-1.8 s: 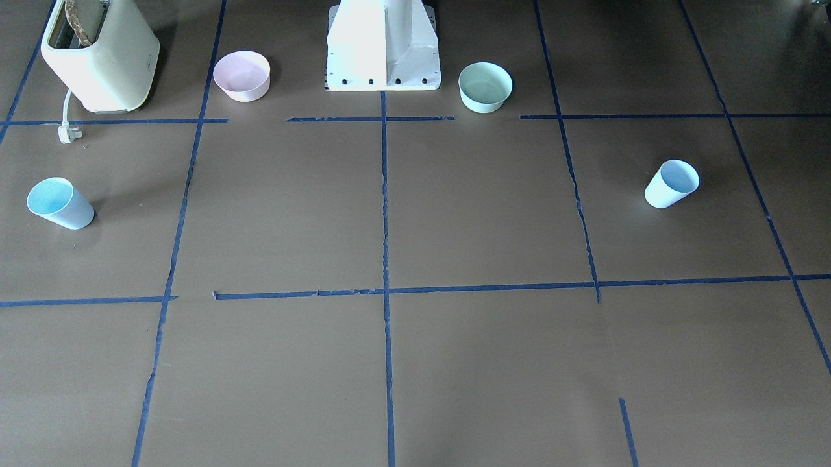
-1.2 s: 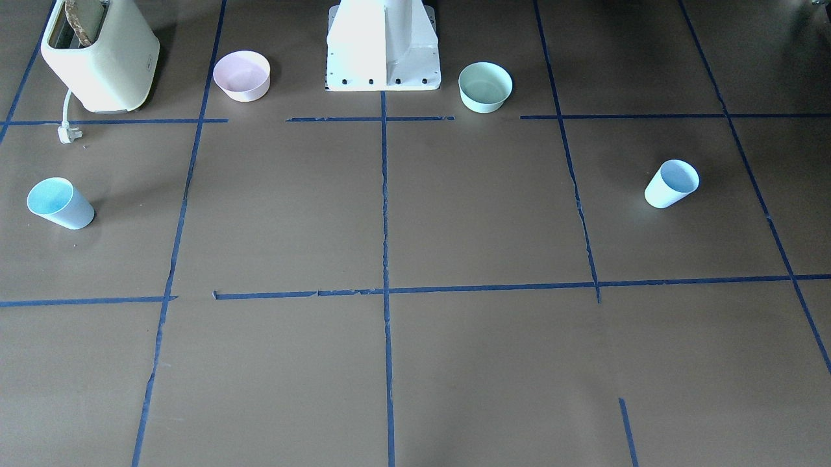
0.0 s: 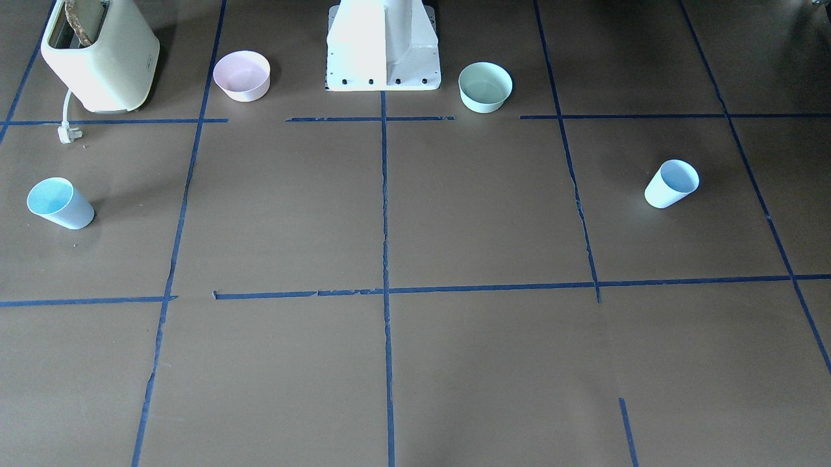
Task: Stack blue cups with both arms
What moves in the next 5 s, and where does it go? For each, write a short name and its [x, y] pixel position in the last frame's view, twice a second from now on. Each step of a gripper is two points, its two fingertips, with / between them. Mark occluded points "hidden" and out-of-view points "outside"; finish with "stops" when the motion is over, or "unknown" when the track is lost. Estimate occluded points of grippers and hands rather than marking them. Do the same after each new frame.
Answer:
pale blue cup: [671, 184] [671, 184] [671, 184] [671, 184] [656, 188] [618, 198] [581, 208] [435, 242] [381, 250] stops
robot's left gripper: outside outside/[804, 184] [759, 198]/[719, 196] [729, 180]/[690, 178] [715, 178]/[678, 176] [690, 181]/[684, 181] [617, 203]/[616, 203] [446, 236]/[444, 236] [401, 243]/[400, 244] stops

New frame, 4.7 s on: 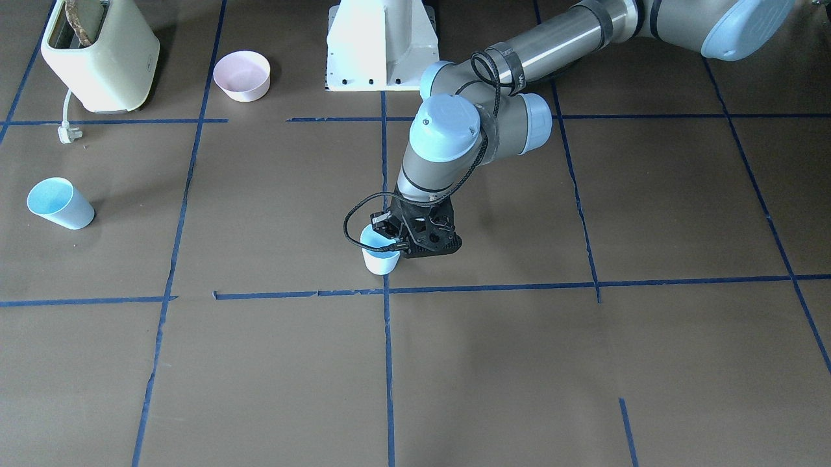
blue cup: [60, 204] [60, 204] [60, 204] [60, 204] [60, 204] [60, 204] [60, 204] [65, 204] [129, 206] [192, 209] [268, 214]
robot's left gripper: [401, 242]/[399, 242] [405, 243]/[402, 243] [452, 225]/[413, 228] [580, 213]/[529, 212] [730, 206]/[676, 199] [788, 199]/[732, 190] [791, 198]/[736, 189] [796, 195]/[741, 186] [830, 185]/[775, 175] outside/[820, 169] outside/[823, 167]
robot's right gripper: outside outside outside outside [27, 202]/outside [50, 194]/[5, 201] [60, 195]/[16, 201] [61, 203]/[36, 206] [59, 202]/[57, 202] [109, 207]/[108, 207] [256, 213]/[255, 213]

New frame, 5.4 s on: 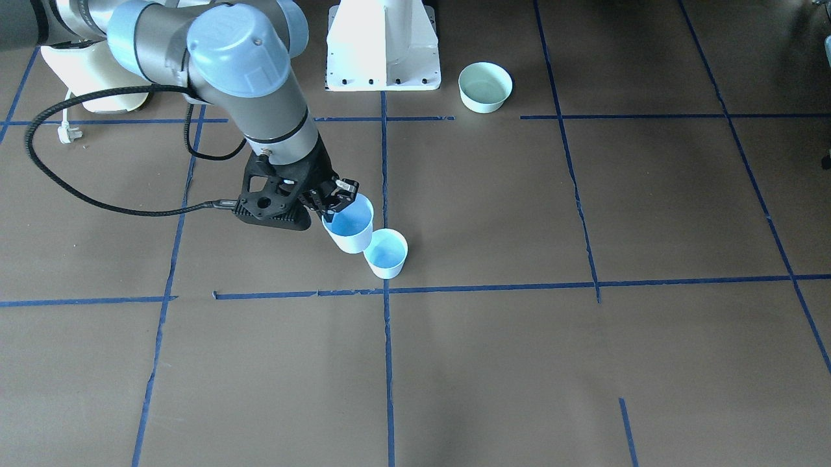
blue cup: [348, 222] [364, 227] [380, 231] [387, 235] [384, 238] [384, 243] stops
robot's right gripper: [329, 219]/[327, 219] [353, 214]/[351, 214] [370, 230]/[368, 230] [369, 232]/[368, 232] [366, 234]/[365, 233] [378, 235]/[348, 231] [294, 220]/[242, 217] [103, 202]/[47, 209] outside outside outside

